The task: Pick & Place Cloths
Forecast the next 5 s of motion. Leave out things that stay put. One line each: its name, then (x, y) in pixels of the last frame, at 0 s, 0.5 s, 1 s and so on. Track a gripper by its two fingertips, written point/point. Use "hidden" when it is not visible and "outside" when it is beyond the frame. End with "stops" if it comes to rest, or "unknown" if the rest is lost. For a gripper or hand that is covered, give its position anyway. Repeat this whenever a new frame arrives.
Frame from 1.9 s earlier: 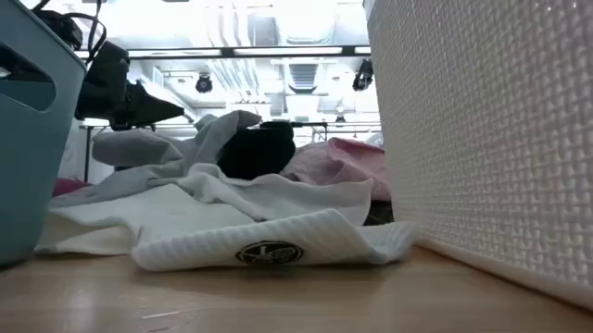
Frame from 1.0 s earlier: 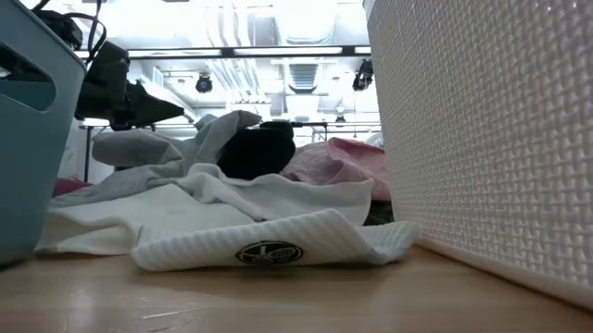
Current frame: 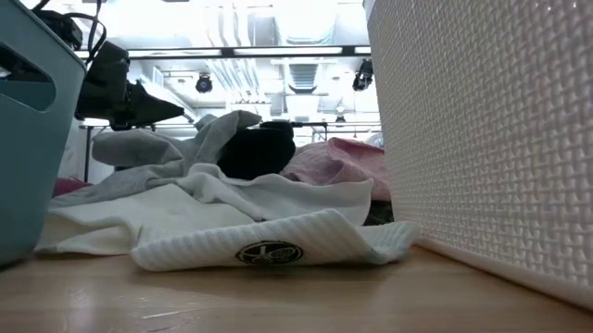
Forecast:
robot's right gripper: (445, 106)/(445, 106) (445, 106)/(445, 106) (446, 111)/(446, 111) (446, 112)/(446, 112) (446, 100)/(446, 101) (449, 37)/(449, 37) (385, 31)/(385, 31) (320, 33)/(321, 42) (276, 75)/(282, 91) (257, 115)/(263, 124) (259, 147)/(262, 149)

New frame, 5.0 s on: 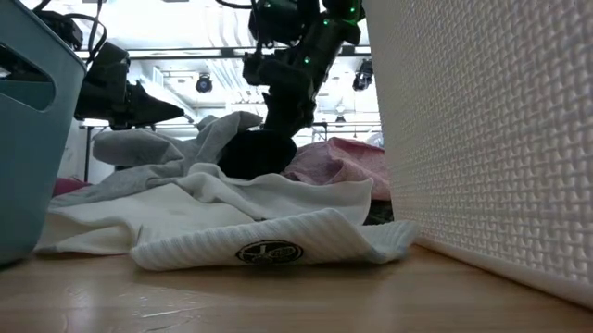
black sock: (257, 153) (258, 141) (312, 95) (378, 85) (384, 117) hidden hidden hidden hidden hidden hidden
robot's right gripper: (259, 147)/(262, 149) (277, 91)/(277, 91) (337, 18)/(338, 18) outside (411, 43)/(411, 42) (415, 84)/(415, 83) (400, 102)/(407, 97) (329, 74)/(339, 81) (301, 118)/(312, 124) (306, 179)/(311, 176) (302, 185)/(302, 185)

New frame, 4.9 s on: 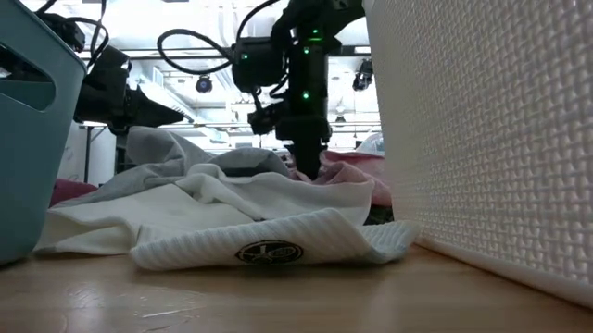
pink buttoned shirt: (341, 176) (326, 142) (326, 94) (330, 90) (333, 86) (336, 87) (340, 89) stops
robot's right gripper: (303, 190)/(303, 190) (299, 115)/(300, 115) (328, 21)/(329, 21) outside outside outside outside outside outside (357, 21)/(376, 54) (366, 63)/(386, 97)

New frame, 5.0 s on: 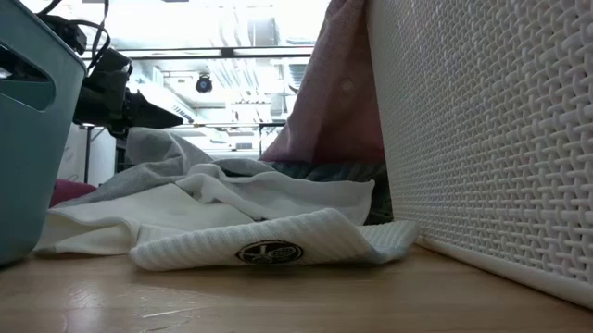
robot's right gripper: (366, 63)/(386, 97) (364, 78)/(365, 81) (318, 12)/(318, 13) outside (377, 7)/(380, 32) (386, 8)/(400, 40) (383, 7)/(393, 38) (375, 4)/(384, 32) (376, 1)/(375, 26) outside/(346, 13) (306, 12)/(315, 37)

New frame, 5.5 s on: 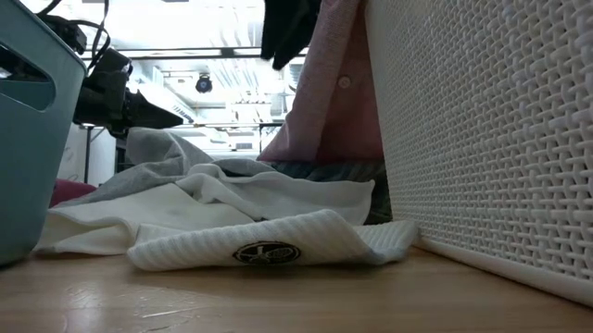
pink buttoned shirt: (340, 90) (340, 90) (344, 92) (347, 96) (340, 83) (334, 53) (345, 10) hidden hidden hidden hidden
robot's right gripper: (266, 55)/(276, 65) (276, 106)/(283, 110) (310, 141)/(323, 131) (307, 158)/(315, 155) (310, 103)/(310, 103) outside outside outside outside outside outside

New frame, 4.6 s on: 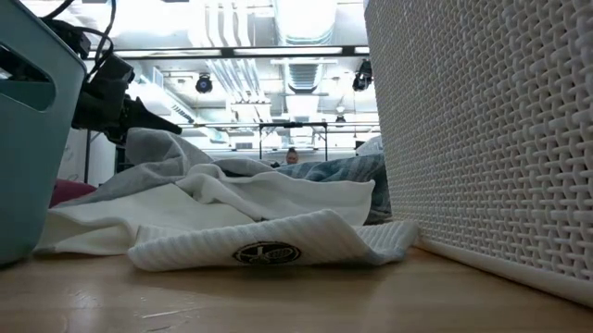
blue patterned garment: (335, 187) (335, 187) (335, 187) (335, 187) (335, 187) (335, 187) (337, 183) (334, 172) (313, 130) (298, 59) hidden
robot's right gripper: outside outside outside (271, 48)/(281, 52) (261, 106)/(275, 113) (274, 164)/(292, 163) (279, 214)/(296, 207) (286, 206)/(287, 206) (289, 83)/(290, 83) outside outside

